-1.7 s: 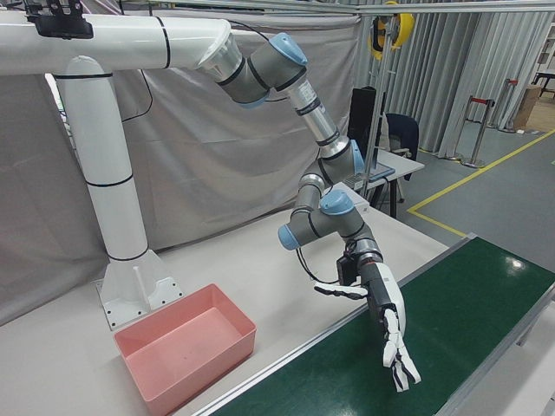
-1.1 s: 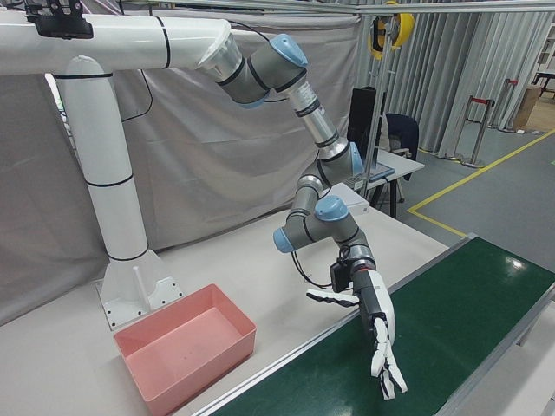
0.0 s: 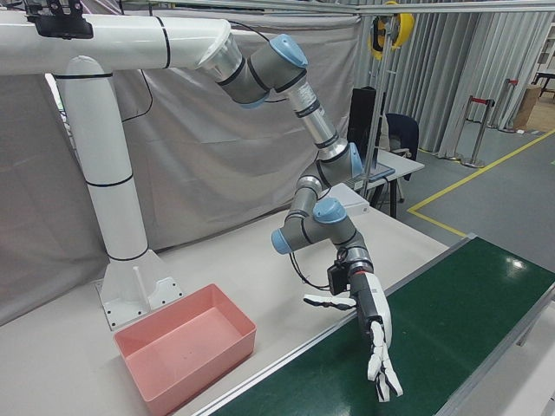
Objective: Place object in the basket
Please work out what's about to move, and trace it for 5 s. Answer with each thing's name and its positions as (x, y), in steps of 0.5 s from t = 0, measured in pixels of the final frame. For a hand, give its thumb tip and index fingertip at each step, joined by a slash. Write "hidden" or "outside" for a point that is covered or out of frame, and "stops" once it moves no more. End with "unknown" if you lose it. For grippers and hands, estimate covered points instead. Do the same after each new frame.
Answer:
five-fingered robot hand: (304, 299)/(370, 379) (303, 300)/(369, 379) (302, 301)/(368, 379) (301, 301)/(367, 379) (300, 298)/(366, 376) (297, 298)/(361, 377) (294, 299)/(357, 377) (292, 299)/(353, 378) (290, 299)/(351, 379) (288, 298)/(349, 379) (286, 295)/(346, 376)

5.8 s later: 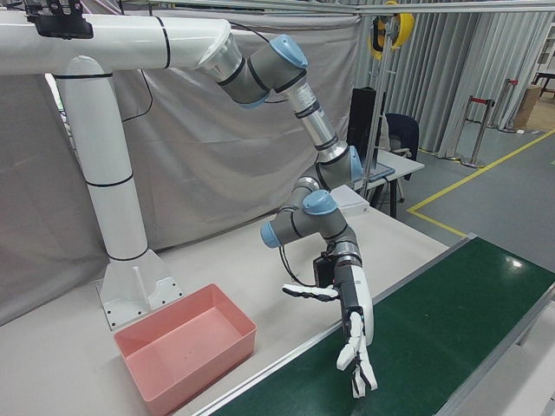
five-fingered robot hand: (283, 289)/(340, 368) (284, 291)/(342, 372) (286, 294)/(343, 377) stops

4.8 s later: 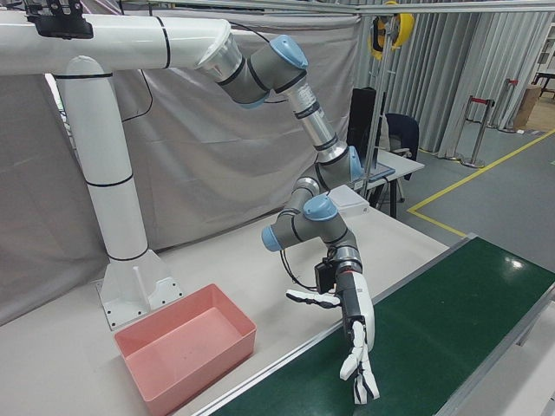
five-fingered robot hand: (286, 294)/(343, 378) (287, 296)/(344, 380) (289, 298)/(346, 382) (290, 300)/(350, 384) (292, 302)/(356, 387) (294, 300)/(359, 386) stops

